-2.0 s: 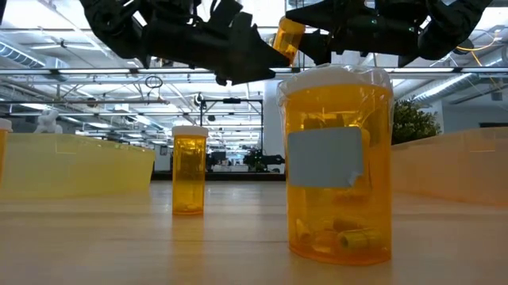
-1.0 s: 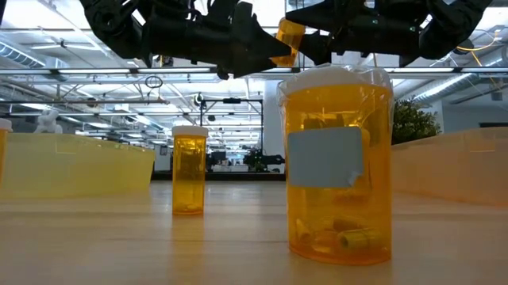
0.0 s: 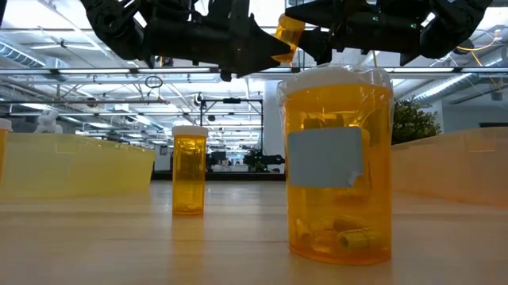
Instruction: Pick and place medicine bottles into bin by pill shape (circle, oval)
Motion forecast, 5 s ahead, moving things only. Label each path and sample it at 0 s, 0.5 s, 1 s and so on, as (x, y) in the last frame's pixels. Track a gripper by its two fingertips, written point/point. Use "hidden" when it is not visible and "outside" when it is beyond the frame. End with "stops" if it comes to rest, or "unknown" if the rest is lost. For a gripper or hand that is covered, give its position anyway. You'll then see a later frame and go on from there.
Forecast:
robot's left gripper: (281, 62)/(290, 50) (282, 58)/(291, 43) (285, 57)/(294, 40) (287, 57)/(295, 43) (288, 56)/(294, 46) (288, 56)/(294, 45) (287, 58)/(294, 47) (286, 61)/(293, 51) stops
robot's right gripper: (287, 12)/(284, 32) (287, 13)/(284, 32) (287, 13)/(284, 32) (287, 13)/(284, 32) (287, 13)/(284, 32) (288, 15)/(283, 40) (304, 27)/(302, 56) (296, 17)/(296, 43) (285, 27)/(283, 47) (286, 27)/(284, 41) (287, 28)/(285, 42)

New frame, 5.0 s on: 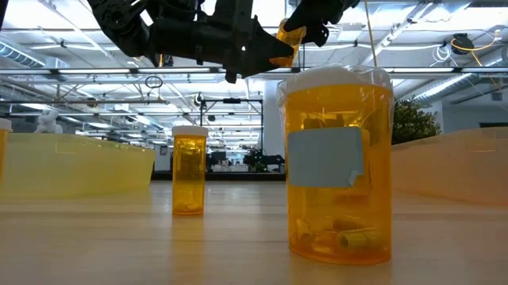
small amber pill bottle: (288, 42) (302, 44) (321, 46) (372, 60) (432, 88) (465, 123) (473, 146) hidden hidden hidden hidden
robot's left gripper: (286, 63)/(293, 53) (284, 67)/(295, 52) (284, 71)/(295, 55) (283, 73)/(295, 57) (283, 75)/(294, 60) (282, 75)/(294, 61) (282, 75)/(294, 61) (282, 76)/(294, 61) (280, 83)/(292, 70) (278, 92)/(289, 80) (273, 101)/(284, 93)
robot's right gripper: (287, 28)/(285, 42) (294, 23)/(292, 39) (315, 31)/(313, 48) (363, 46)/(362, 62) (424, 72)/(427, 86) (461, 115)/(466, 120) (460, 147)/(467, 146) (452, 153)/(460, 152) (426, 114)/(433, 117) (379, 83)/(377, 95) (367, 80)/(346, 102)

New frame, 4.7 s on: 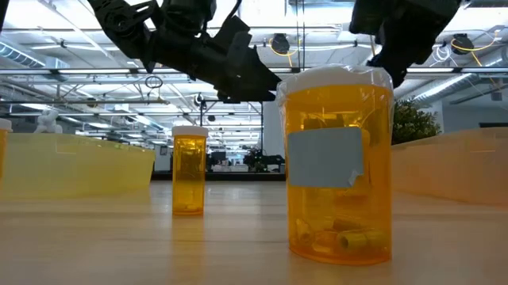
robot's right gripper: (369, 87)/(362, 103) (367, 91)/(342, 114) (360, 116)/(335, 135) (363, 148)/(338, 158) (362, 150)/(342, 158) (373, 112)/(355, 126) (401, 72)/(387, 86) (460, 95)/(450, 104) (479, 134)/(469, 137) (491, 152)/(478, 153) (503, 155)/(484, 156)

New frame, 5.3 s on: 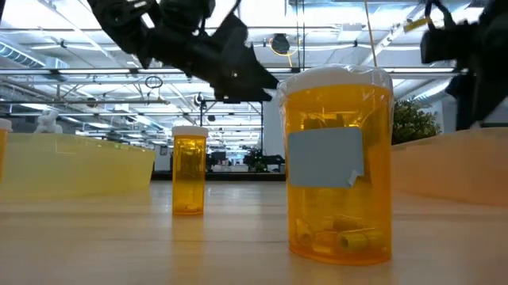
slim amber pill bottle: (189, 170) (189, 170) (189, 170) (189, 170) (189, 170) (189, 170) (189, 170) (189, 148) (161, 71) (126, 53) hidden
robot's left gripper: (272, 98)/(283, 87) (248, 79)/(252, 59) (209, 61)/(195, 22) (220, 85)/(197, 51) (210, 131)/(188, 126) (208, 148)/(193, 153) (200, 151)/(191, 154) (198, 132)/(191, 131) (169, 59)/(161, 51) (136, 46)/(129, 43) (98, 100)/(93, 102)
robot's right gripper: (479, 118)/(464, 129) (420, 60)/(404, 81) (391, 20)/(374, 45) (392, 28)/(375, 51) stops

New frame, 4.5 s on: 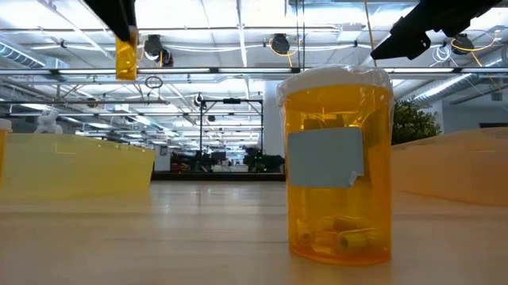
robot's left gripper: (136, 46)/(129, 43) (98, 100)/(93, 102) (90, 150)/(87, 155) (93, 153)/(89, 160) (104, 137)/(100, 143) (103, 86)/(95, 78) (77, 60)/(50, 42) (51, 62)/outside (24, 73)/outside (27, 123)/outside (25, 130)/outside

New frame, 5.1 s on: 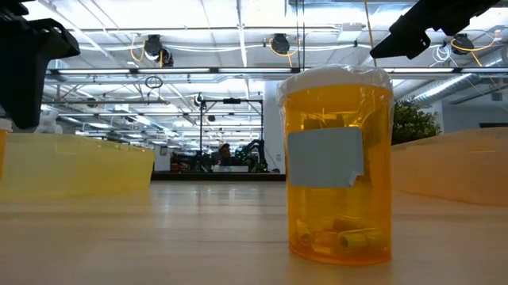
white-capped amber pill bottle: (1, 162) (1, 151) (1, 141) (5, 111) (27, 57) (44, 49) (38, 97) (33, 135) hidden hidden hidden
robot's left gripper: (30, 128)/outside (19, 148)/outside outside (6, 98)/outside (41, 44)/(19, 35) (55, 21)/(40, 12) (47, 78)/(38, 74) (32, 137)/(25, 138) (27, 151)/(20, 153) (32, 146)/(21, 149) (92, 84)/(91, 83)
robot's right gripper: (394, 29)/(375, 51) (394, 29)/(375, 52) (394, 29)/(375, 51) (394, 29)/(375, 51) (394, 28)/(375, 51) (394, 29)/(375, 51) (394, 29)/(375, 51) (394, 29)/(375, 51) (394, 29)/(375, 51) (394, 29)/(375, 51) (381, 13)/(362, 40)

